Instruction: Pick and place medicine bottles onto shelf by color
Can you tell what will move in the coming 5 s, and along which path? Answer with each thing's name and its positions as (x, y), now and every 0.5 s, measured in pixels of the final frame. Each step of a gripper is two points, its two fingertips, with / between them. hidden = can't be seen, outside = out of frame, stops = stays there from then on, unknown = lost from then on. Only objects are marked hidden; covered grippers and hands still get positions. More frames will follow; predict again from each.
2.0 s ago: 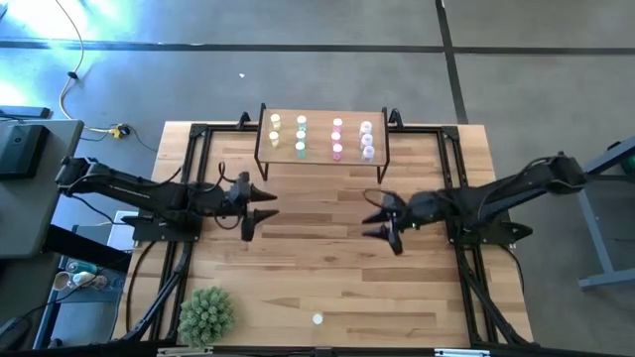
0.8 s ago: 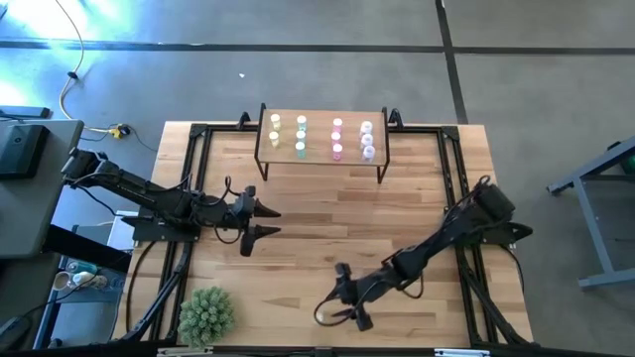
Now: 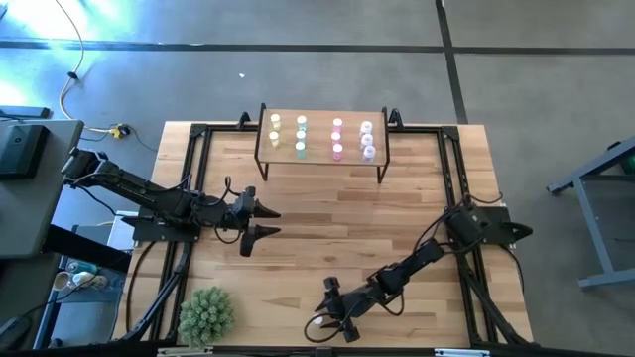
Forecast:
yellow medicine bottle with white cap: (317, 319) (317, 319) (316, 317) (300, 288) (283, 258) (280, 253) (281, 236) (281, 218) (278, 211) stops
robot's left gripper: (281, 217)/(281, 230) (281, 217)/(281, 230) (281, 217)/(281, 230) (278, 218)/(279, 232) (278, 226)/(276, 239) (278, 226)/(275, 239) (279, 215)/(277, 229) (278, 203)/(279, 217) (278, 204)/(278, 218) (280, 199)/(280, 213) (280, 202)/(280, 211)
robot's right gripper: (321, 328)/(316, 313) (318, 327)/(314, 315) (316, 323)/(314, 317) (300, 299)/(299, 293) (280, 266)/(281, 260) (278, 261)/(278, 255) (280, 232)/(281, 226) (282, 223)/(282, 217) (278, 214)/(279, 209) stops

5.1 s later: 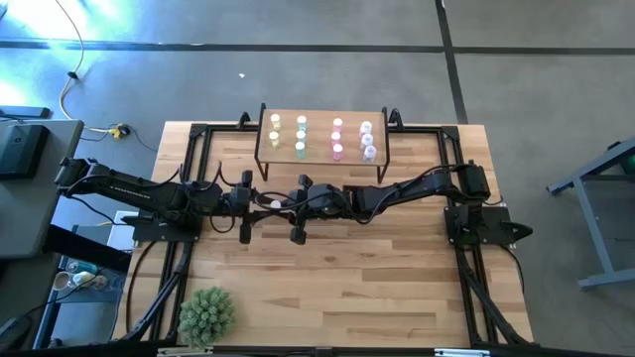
yellow medicine bottle with white cap: (276, 207) (276, 207) (275, 200) (269, 169) (270, 162) (272, 154) (272, 150) (271, 150) stops
robot's left gripper: (280, 203)/(280, 211) (280, 204)/(280, 211) (279, 200)/(280, 207) (270, 164)/(274, 169) (273, 150)/(277, 154) (275, 147)/(279, 150) (273, 145)/(278, 149) (272, 148)/(277, 152) (268, 148)/(273, 151) stops
robot's right gripper: (274, 214)/(275, 209) (274, 215)/(275, 209) (279, 217)/(282, 204) (291, 198)/(294, 184) (296, 185)/(299, 171) stops

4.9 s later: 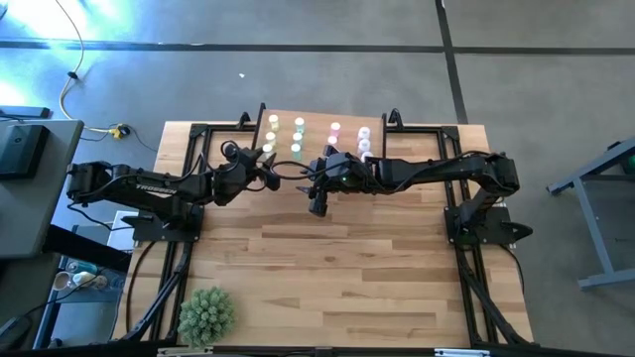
robot's left gripper: (267, 147)/(275, 153) (266, 146)/(276, 152) (268, 147)/(277, 153) (267, 145)/(277, 151) (261, 140)/(271, 147) (272, 165)/(277, 177) (279, 196)/(281, 208) (282, 201)/(284, 214) stops
robot's right gripper: (297, 187)/(301, 173) (297, 187)/(301, 173) (298, 189)/(301, 176) (298, 193)/(301, 180) (301, 191)/(304, 177) (330, 170)/(335, 156) (372, 176)/(378, 163) (374, 206)/(379, 194) (373, 202)/(374, 202) (372, 190)/(373, 190) (375, 183)/(375, 183)

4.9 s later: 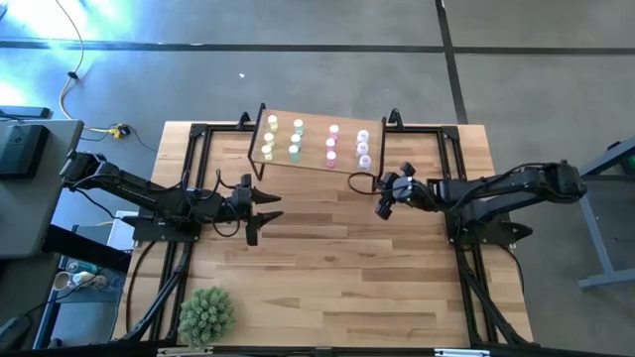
robot's left gripper: (282, 200)/(284, 212) (282, 200)/(284, 212) (282, 200)/(284, 212) (275, 199)/(276, 212) (270, 197)/(271, 210) stops
robot's right gripper: (374, 185)/(374, 185) (376, 178)/(376, 178) (377, 176)/(377, 176) (369, 185)/(369, 185) (367, 152)/(367, 152) (381, 146)/(381, 146) (378, 151)/(378, 151) (375, 156)/(375, 156) (375, 155)/(375, 155) stops

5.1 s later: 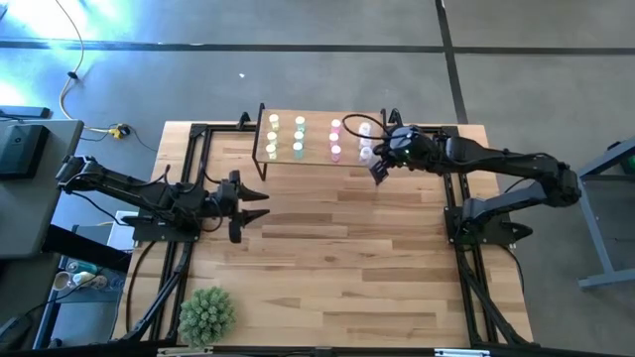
robot's left gripper: (270, 198)/(271, 211) (264, 194)/(264, 207) (263, 195)/(263, 208) (263, 195)/(263, 208) (263, 195)/(263, 208) (263, 195)/(263, 208) (263, 195)/(263, 208) (263, 195)/(263, 208) (263, 196)/(263, 209) (252, 196)/(251, 209) (244, 195)/(243, 208)
robot's right gripper: (376, 150)/(376, 150) (340, 151)/(340, 151) (338, 142)/(338, 142) (344, 147)/(344, 147) (343, 152)/(343, 152) (343, 153)/(343, 153) (342, 153)/(342, 153) (341, 152)/(341, 152) (343, 147)/(343, 147) (358, 146)/(358, 146) (378, 183)/(378, 183)

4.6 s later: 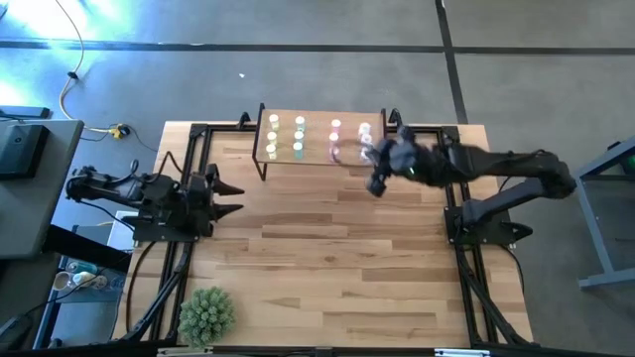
robot's right gripper: (364, 150)/(364, 150) (381, 187)/(381, 187) (392, 200)/(392, 200) (393, 208)/(393, 208) (397, 208)/(397, 208) (397, 209)/(397, 209) (400, 194)/(400, 194) stops

